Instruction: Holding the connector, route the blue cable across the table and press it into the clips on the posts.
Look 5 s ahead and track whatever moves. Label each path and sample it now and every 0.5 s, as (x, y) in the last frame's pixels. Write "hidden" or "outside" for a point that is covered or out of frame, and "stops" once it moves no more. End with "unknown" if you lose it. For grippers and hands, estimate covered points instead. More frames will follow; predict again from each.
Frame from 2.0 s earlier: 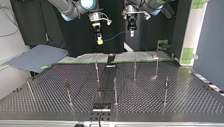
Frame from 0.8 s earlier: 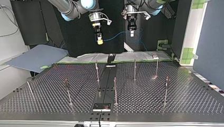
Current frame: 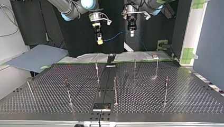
blue cable with connector: (129, 36) (129, 36) (129, 36) (129, 36) (129, 36) (130, 36) (131, 36) (134, 39) (137, 43) (143, 47) (146, 51)
robot's left gripper: (132, 36) (132, 36) (132, 36) (133, 36) (133, 36) (133, 36) (136, 34) (141, 37) (145, 46) (153, 52) (166, 57)
robot's right gripper: (101, 42) (101, 42) (101, 42) (101, 40) (101, 39) (101, 39) (104, 43) (108, 46) (112, 49) (116, 53) (122, 57)

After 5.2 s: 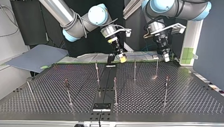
blue cable with connector: (148, 52) (149, 57) (153, 62) (157, 67) (160, 71) (162, 75) (163, 78) (162, 79) (162, 79) (161, 78) (161, 77)
robot's left gripper: (168, 61) (168, 67) (172, 71) (180, 75) (183, 82) (186, 87) (187, 91) (184, 93) (183, 95) (183, 92) (179, 87)
robot's right gripper: (123, 59) (125, 63) (129, 67) (133, 74) (139, 78) (140, 86) (141, 94) (140, 92) (137, 94) (139, 91) (137, 86)

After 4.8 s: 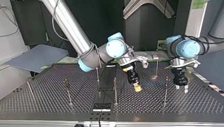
blue cable with connector: (161, 77) (160, 76) (159, 76) (159, 75) (158, 75) stops
robot's left gripper: (183, 90) (176, 81) (173, 73) (169, 68) (163, 70) (155, 81) (143, 74) (152, 75) (153, 83) (155, 91) (156, 90)
robot's right gripper: (138, 87) (135, 86) (134, 85) (131, 84) (130, 85) (127, 86) (126, 86) (125, 87) stops

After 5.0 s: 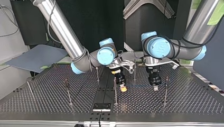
blue cable with connector: (157, 76) (156, 75) (156, 72) (156, 70) (155, 67) (154, 65) stops
robot's left gripper: (156, 90) (155, 86) (152, 77) (149, 70) (146, 61) (144, 56) (144, 61) (143, 63) (144, 70) (146, 73) (144, 70)
robot's right gripper: (124, 87) (124, 85) (119, 80) (121, 72) (121, 63) (118, 60) (119, 62) (118, 63) (116, 66) (114, 67) (114, 67)

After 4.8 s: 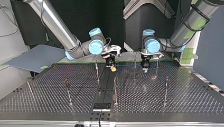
blue cable with connector: (153, 66) (153, 65) (152, 64) (152, 65) (151, 65) (151, 65) (151, 65) (150, 65) (150, 64) (150, 64) (148, 66)
robot's left gripper: (145, 71) (145, 68) (144, 62) (140, 60) (132, 58) (129, 63) (126, 64) (125, 65) (125, 65) (125, 67) (127, 71)
robot's right gripper: (114, 67) (114, 67) (114, 67) (114, 67) (111, 69) (111, 69) (110, 69) (110, 69) (110, 70) (109, 70) (105, 74)

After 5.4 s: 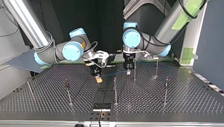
blue cable with connector: (145, 67) (142, 68) (141, 69) (141, 70) (139, 72) (137, 73) (137, 73) (137, 72) (136, 71) (135, 70) (134, 70)
robot's left gripper: (129, 74) (131, 78) (128, 82) (127, 86) (126, 90) (128, 92) (128, 89) (125, 80) (124, 76) (115, 74) (101, 70)
robot's right gripper: (101, 77) (96, 80) (95, 81) (95, 81) (91, 85) (87, 87) (87, 87) (87, 87) (86, 87) (82, 89) (80, 89)

